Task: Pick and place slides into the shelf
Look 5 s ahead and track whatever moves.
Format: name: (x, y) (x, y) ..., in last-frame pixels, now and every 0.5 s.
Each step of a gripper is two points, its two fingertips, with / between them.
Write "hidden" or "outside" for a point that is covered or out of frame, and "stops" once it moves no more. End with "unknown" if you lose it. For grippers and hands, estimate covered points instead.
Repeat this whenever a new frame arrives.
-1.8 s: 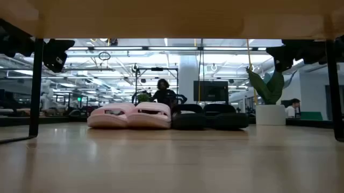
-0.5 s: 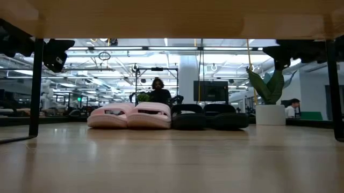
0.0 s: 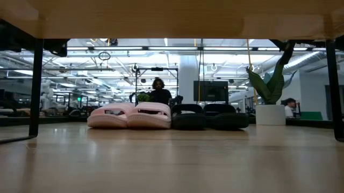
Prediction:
right gripper: (261, 30)/(262, 33) outside outside (192, 42)/(192, 44) (212, 49)/(214, 57) (220, 57)/(223, 61) (226, 76)/(230, 76) (221, 93)/(227, 95) (217, 101)/(221, 102) (218, 109)/(223, 111) (220, 117)/(226, 120)

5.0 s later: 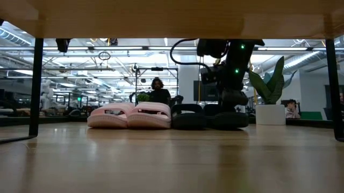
black slide sandal: (226, 117) (221, 104) (217, 91) (227, 70) (245, 43) hidden hidden hidden hidden hidden (247, 28)
right gripper: (220, 117)/(226, 120) (217, 104)/(222, 106) (213, 91)/(219, 93) (221, 68)/(228, 68) (238, 36)/(245, 35) outside outside outside outside outside outside

